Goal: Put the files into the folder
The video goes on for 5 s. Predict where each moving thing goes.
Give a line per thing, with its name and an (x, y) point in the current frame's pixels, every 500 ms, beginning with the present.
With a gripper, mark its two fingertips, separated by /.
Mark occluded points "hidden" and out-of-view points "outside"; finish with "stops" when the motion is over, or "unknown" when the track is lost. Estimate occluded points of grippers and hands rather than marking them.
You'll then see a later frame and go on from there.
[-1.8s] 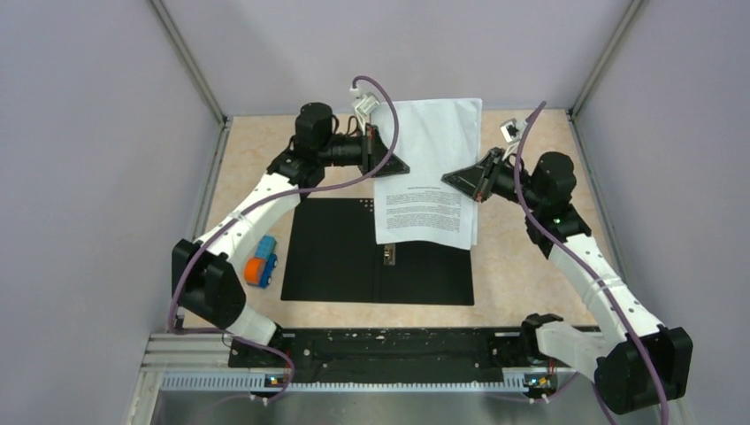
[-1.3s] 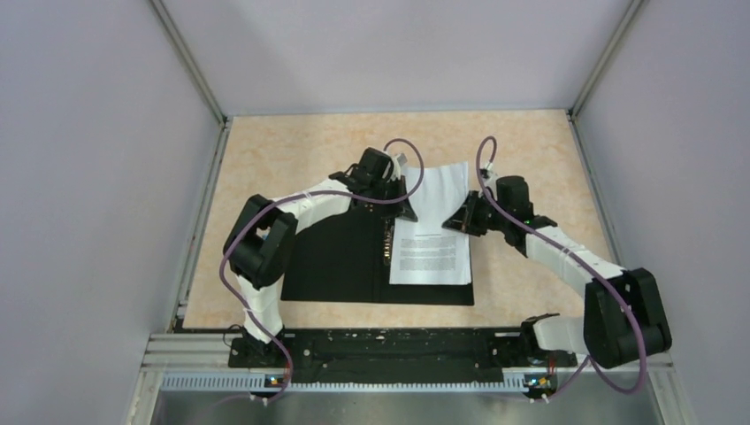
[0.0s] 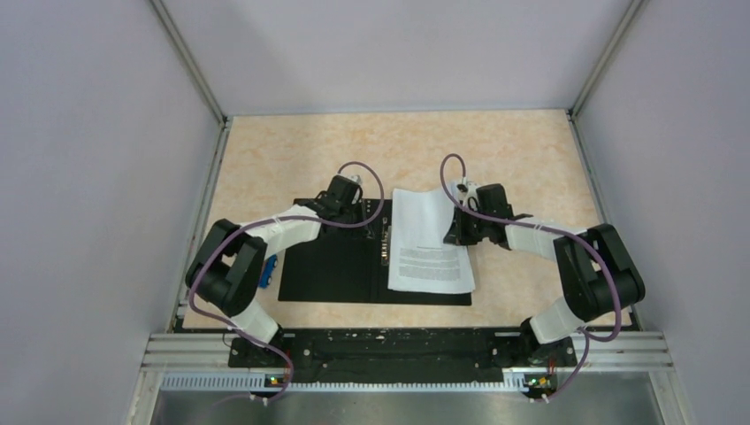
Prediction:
robot's right gripper: (445, 240)/(445, 240) (447, 237)/(447, 237) (441, 240)/(441, 240) (446, 242)/(446, 242) (444, 244)/(444, 244) (445, 245)/(445, 245) (446, 247)/(446, 247) (442, 247)/(442, 247) (440, 249)/(446, 249) (435, 245)/(462, 244) (452, 237)/(483, 239)

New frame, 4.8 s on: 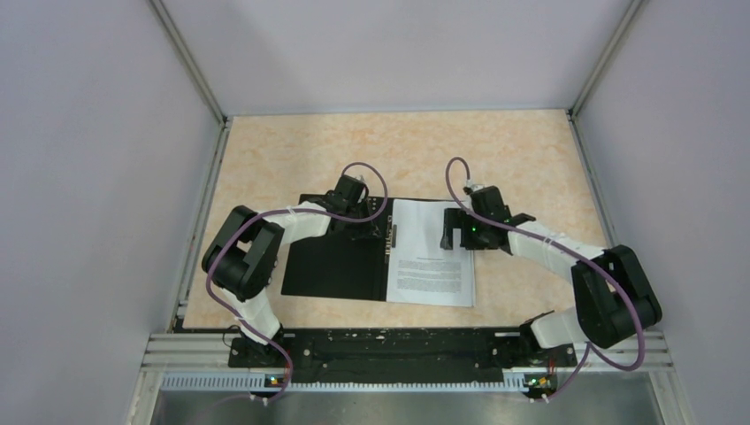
white printed paper sheets: (431, 252) (431, 252) (431, 252) (431, 252) (433, 250) (444, 241) (456, 234) stops
teal folder with black interior: (379, 250) (379, 250) (379, 250) (379, 250) (381, 249) (394, 245) (408, 241) stops
robot's left gripper: (380, 235)/(380, 235) (374, 230)/(376, 230) (343, 215)/(349, 212) (336, 220)/(342, 217) (336, 219)/(342, 217) (338, 227)/(343, 225) (339, 246)/(344, 244) (337, 246)/(340, 245) stops
robot's right gripper: (443, 243)/(473, 244) (438, 231)/(466, 231) (394, 228)/(407, 228) (390, 232)/(398, 231) (392, 234)/(395, 234) (405, 227)/(408, 227) (415, 226)/(417, 225) (413, 231)/(420, 229) stops

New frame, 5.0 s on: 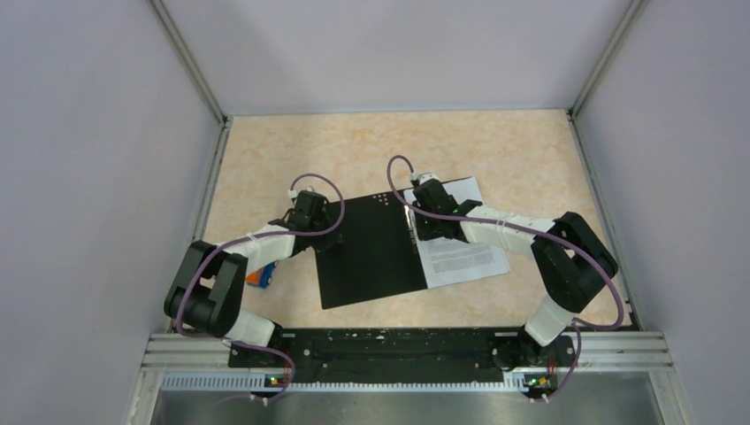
robot's left gripper: (339, 240)/(339, 240) (340, 239)/(340, 239) (339, 239)/(339, 239) (322, 240)/(331, 236) (310, 252)/(325, 247) (310, 250)/(325, 244) (311, 248)/(325, 242) stops
robot's right gripper: (419, 233)/(421, 232) (420, 240)/(422, 240) (420, 238)/(424, 237) (410, 215)/(423, 212) (402, 218)/(410, 214) (404, 225)/(409, 222) (407, 226)/(410, 224) (406, 227)/(408, 225) (407, 227)/(409, 226) (413, 233)/(413, 233) (416, 240)/(416, 240)

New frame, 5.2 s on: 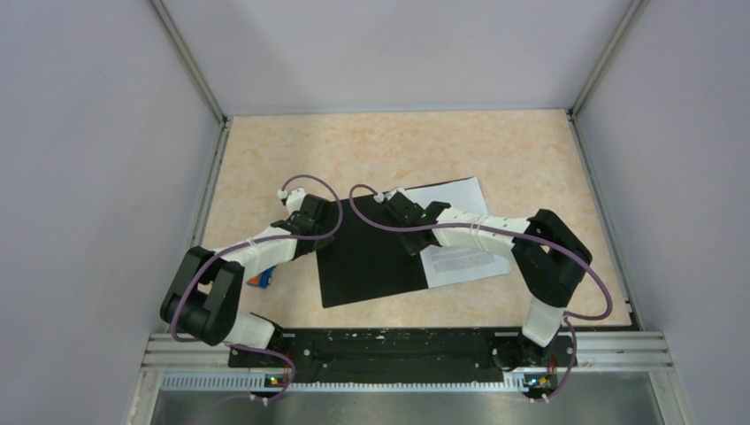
robot's left gripper: (314, 244)/(326, 238) (314, 244)/(326, 238) (316, 242)/(327, 236) (316, 241)/(328, 235) (316, 240)/(328, 234) (320, 238)/(331, 232) (320, 240)/(337, 233) (310, 239)/(333, 228) (309, 238)/(332, 226) (311, 241)/(333, 228) (322, 245)/(342, 231)
robot's right gripper: (417, 244)/(417, 244) (419, 246)/(419, 246) (418, 248)/(418, 247) (418, 246)/(418, 246) (418, 245)/(418, 245) (419, 241)/(419, 241) (421, 235)/(427, 233) (416, 235)/(422, 233) (419, 239)/(422, 238) (421, 239)/(422, 239) (427, 232)/(427, 232)

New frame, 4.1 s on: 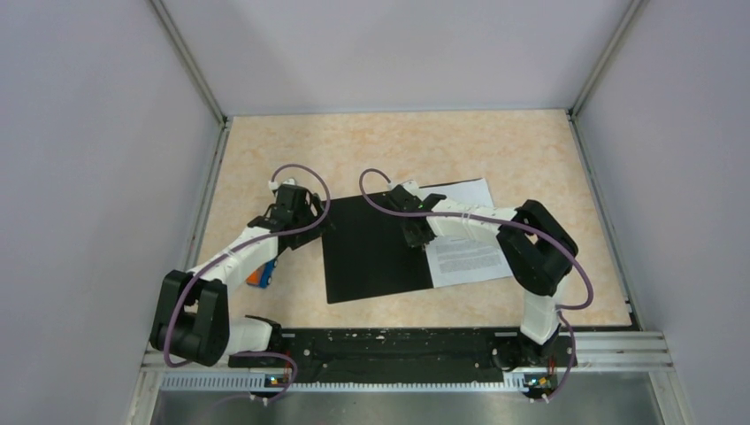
white printed paper sheets: (464, 234) (466, 230) (467, 227) (472, 224) (475, 221) (477, 219) (473, 221) (454, 226) (436, 233) stops
teal folder with black interior: (415, 239) (416, 238) (418, 236) (422, 232) (426, 230) (428, 226) (420, 221) (404, 221) (391, 226) (400, 229) (417, 228)
robot's left gripper: (309, 238)/(332, 226) (313, 243)/(335, 231) (326, 242)/(344, 229) (324, 245)/(343, 231) (332, 245)/(348, 230) (339, 241)/(353, 226) (342, 228)/(354, 214) (334, 214)/(349, 201) (331, 209)/(351, 197) (338, 198)/(360, 188) (380, 192)/(401, 184)
robot's right gripper: (419, 240)/(422, 239) (422, 238)/(423, 238) (426, 231)/(427, 231) (432, 225)/(432, 224) (435, 223)/(435, 223) (437, 218)/(437, 218) (437, 215)/(438, 215) (410, 230)/(410, 230) (382, 237)/(389, 237) (377, 221)/(394, 221) (430, 174)/(453, 177)

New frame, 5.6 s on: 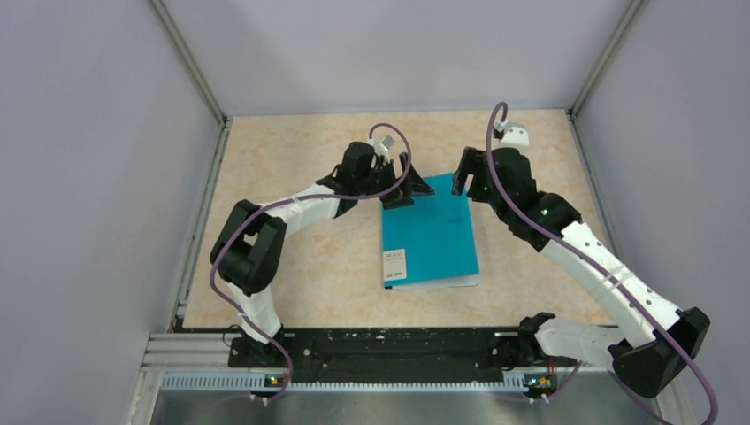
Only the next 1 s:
robot's left gripper: (415, 202)/(434, 192) (407, 212)/(429, 203) (360, 191)/(388, 184)
robot's right gripper: (457, 175)/(487, 179) (450, 185)/(484, 189) (442, 189)/(477, 194)

